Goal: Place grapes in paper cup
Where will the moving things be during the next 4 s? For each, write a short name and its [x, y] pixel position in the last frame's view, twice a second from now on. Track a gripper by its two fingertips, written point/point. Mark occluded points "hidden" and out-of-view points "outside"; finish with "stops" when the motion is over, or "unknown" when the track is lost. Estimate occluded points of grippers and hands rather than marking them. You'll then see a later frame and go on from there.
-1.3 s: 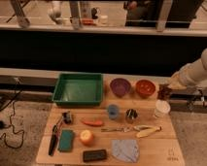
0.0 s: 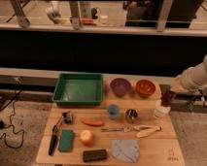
bunch of red grapes: [168, 99] [167, 100] [166, 100] [165, 100] [164, 101] [164, 102] [164, 104] [162, 106] [168, 112]
robot's right gripper: [172, 88]/[172, 86] [171, 89]/[171, 88] [171, 90]/[171, 89] [170, 91]/[170, 90] [170, 93]/[169, 91] [169, 94]/[168, 92] [168, 97]/[167, 91] [169, 103]/[167, 84] [169, 105]/[168, 83]

